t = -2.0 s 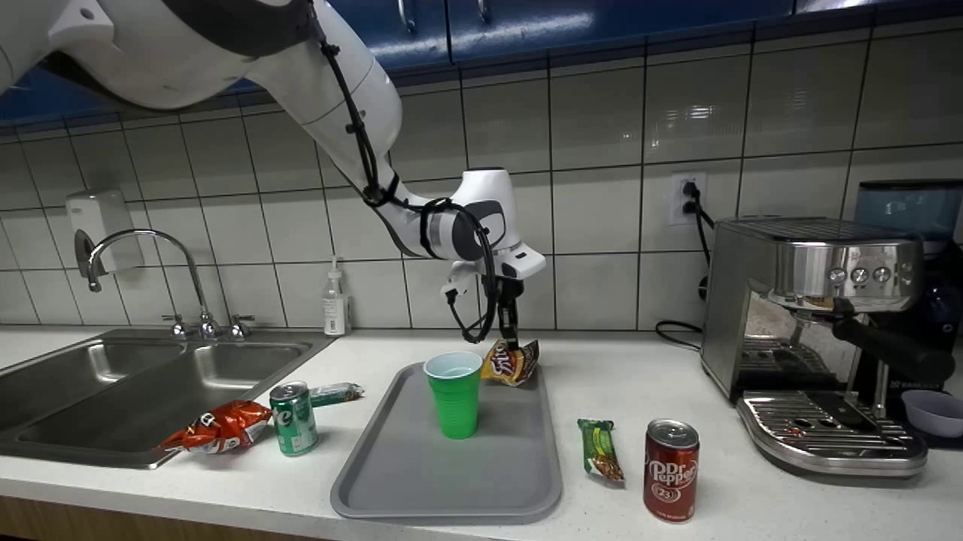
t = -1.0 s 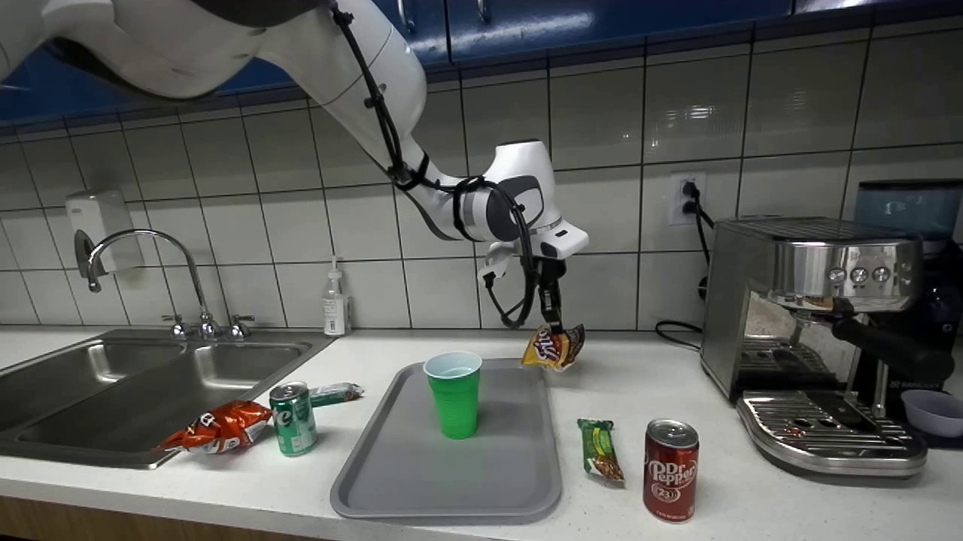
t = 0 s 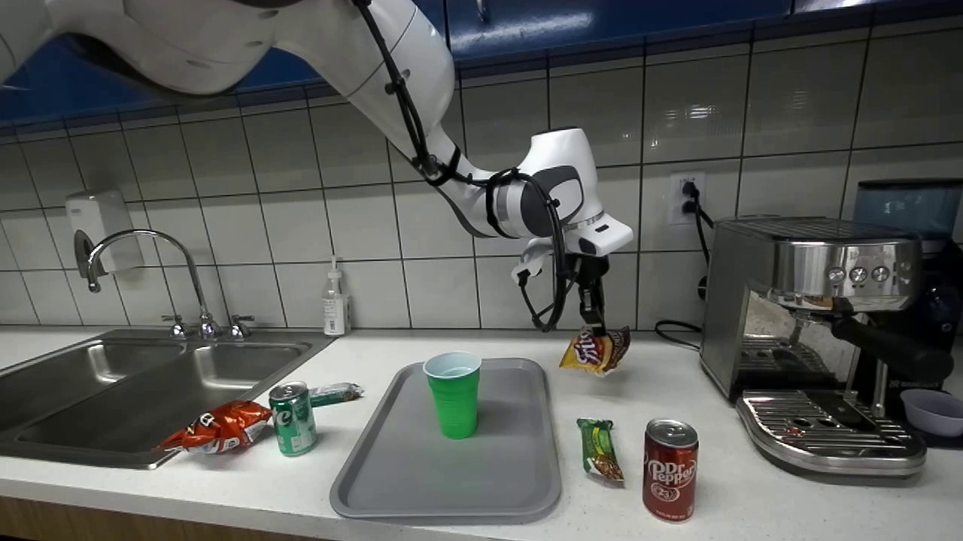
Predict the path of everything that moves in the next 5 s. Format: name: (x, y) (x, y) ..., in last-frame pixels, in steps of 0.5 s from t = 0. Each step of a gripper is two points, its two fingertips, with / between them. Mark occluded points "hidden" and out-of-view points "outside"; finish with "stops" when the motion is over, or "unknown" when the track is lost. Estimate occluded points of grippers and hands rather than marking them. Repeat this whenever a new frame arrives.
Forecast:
yellow and brown snack bag: (596, 352) (597, 382) stops
gripper: (602, 337)/(602, 336) (600, 343)/(600, 327) (576, 344)/(575, 319) (557, 344)/(552, 320) (553, 349)/(542, 326) (570, 373)/(551, 348) (572, 390)/(548, 363) (571, 390)/(547, 364) (574, 398)/(547, 371) (604, 406)/(564, 382) (623, 422)/(570, 400)

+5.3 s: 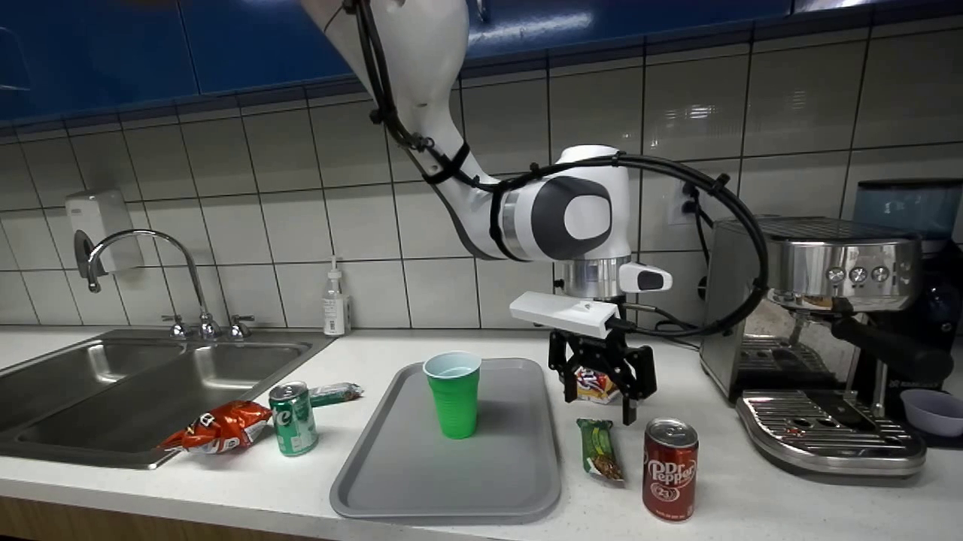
gripper: (630, 423)/(573, 404) (634, 424)/(575, 409) (639, 426)/(580, 413) (641, 434)/(581, 423) (639, 443)/(579, 432) (637, 447)/(577, 437) (636, 444)/(577, 434) (635, 445)/(576, 436) (630, 449)/(571, 440) (636, 449)/(576, 442) (624, 454)/(590, 451)

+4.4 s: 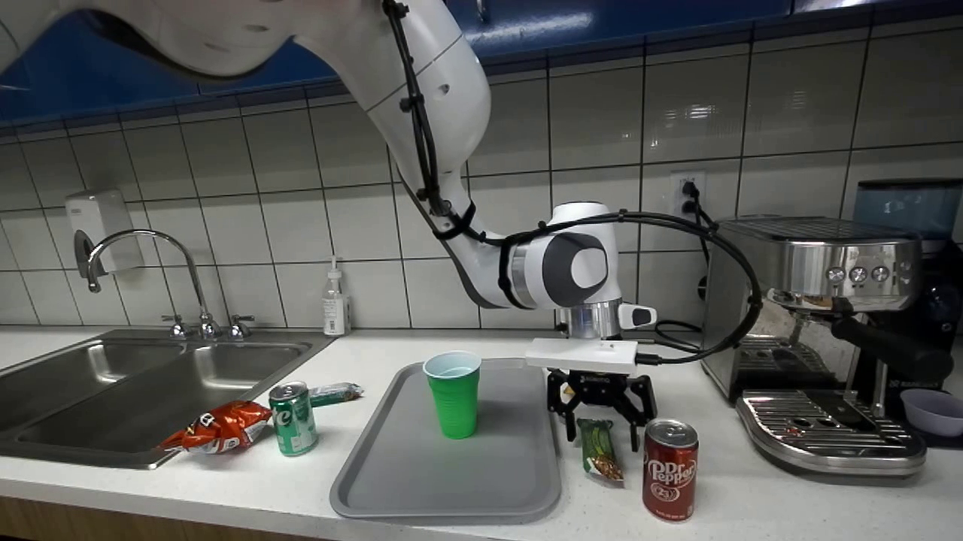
green granola bar: (600, 451) (601, 452) (602, 452) (594, 434) (572, 431) (547, 447) (529, 454) (518, 462) stops
gripper: (635, 450)/(575, 442) (628, 453)/(586, 449) (620, 454)/(595, 452) (611, 440)/(586, 439) (591, 433)/(566, 433) (561, 451)/(535, 450) (547, 454)/(522, 452) (529, 461)/(504, 459) (540, 459)/(488, 454) (546, 440)/(486, 435) (548, 418)/(488, 414)

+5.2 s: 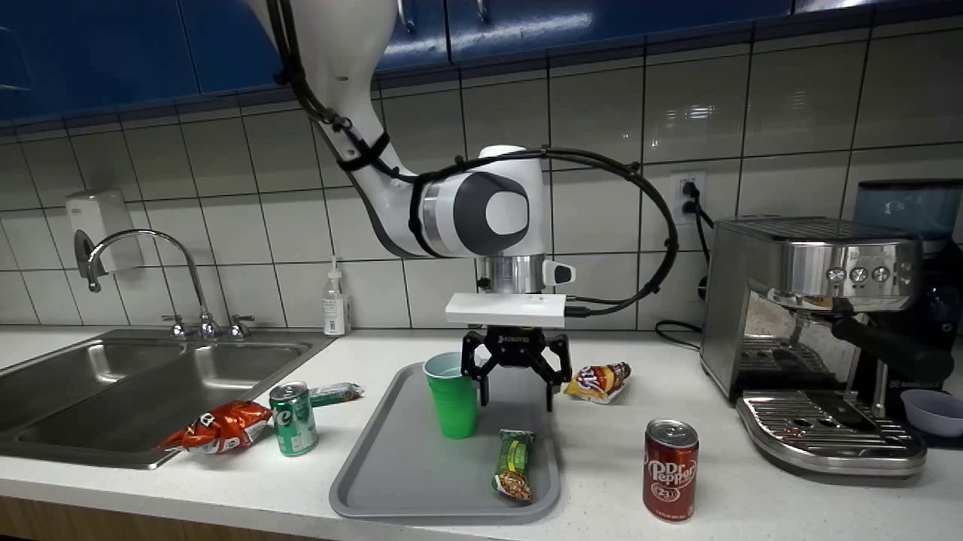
green plastic cup: (454, 394) (454, 394) (454, 394) (455, 394) (458, 396) (473, 401) stops
gripper: (548, 410)/(488, 407) (541, 390)/(481, 388) (514, 373)/(456, 373) (474, 372)/(416, 375) (437, 378)/(378, 383) (412, 374)/(352, 380) (409, 364)/(350, 369) (410, 363)/(351, 368) (386, 362)/(327, 368) (341, 362)/(280, 367) (325, 365)/(263, 370)

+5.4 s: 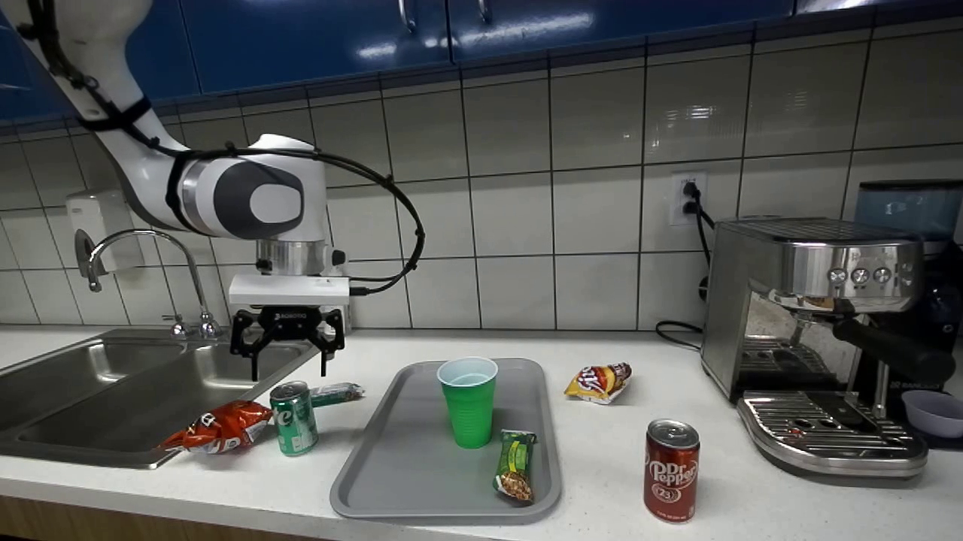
green soda can: (293, 419) (293, 419) (293, 419) (293, 419) (295, 418) (297, 416) (308, 403) (326, 382) (345, 368) (365, 367) (378, 375)
gripper: (321, 373)/(259, 379) (318, 382)/(256, 388) (317, 389)/(257, 397) (317, 399)/(256, 408) (313, 406)/(270, 412) (315, 404)/(275, 410) (320, 388)/(280, 395) (336, 366)/(298, 372) (363, 355)/(325, 361) (382, 355)/(344, 361) (396, 363)/(357, 370)

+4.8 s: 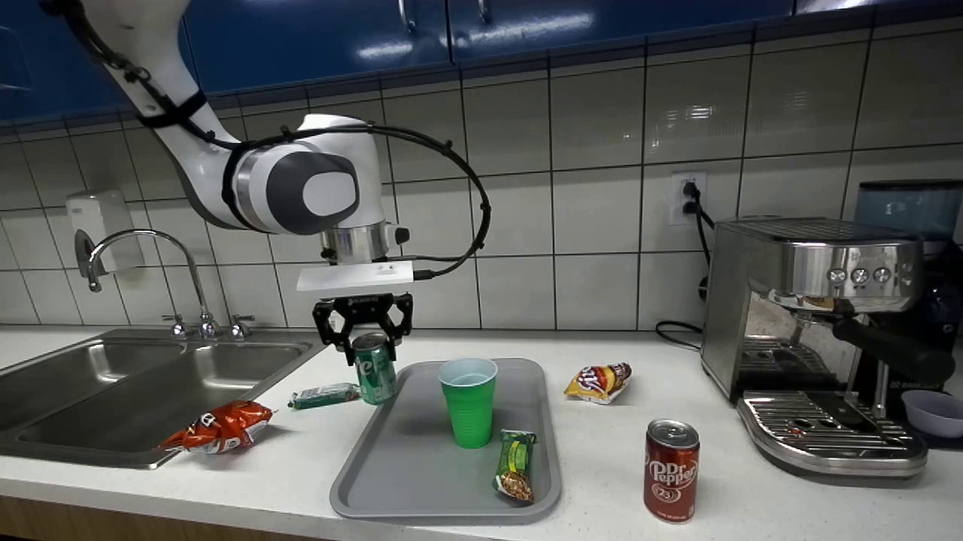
green soda can: (375, 368) (381, 387) (380, 405) (381, 418) (386, 427) (389, 434) (390, 441) stops
gripper: (391, 358)/(353, 364) (399, 376)/(359, 382) (399, 394)/(357, 400) (398, 407)/(355, 413) (405, 416)/(361, 421) (409, 423)/(365, 427) (418, 419)/(355, 425) (416, 402)/(353, 410) (407, 377)/(347, 387) (392, 366)/(335, 376) (393, 368)/(337, 377)

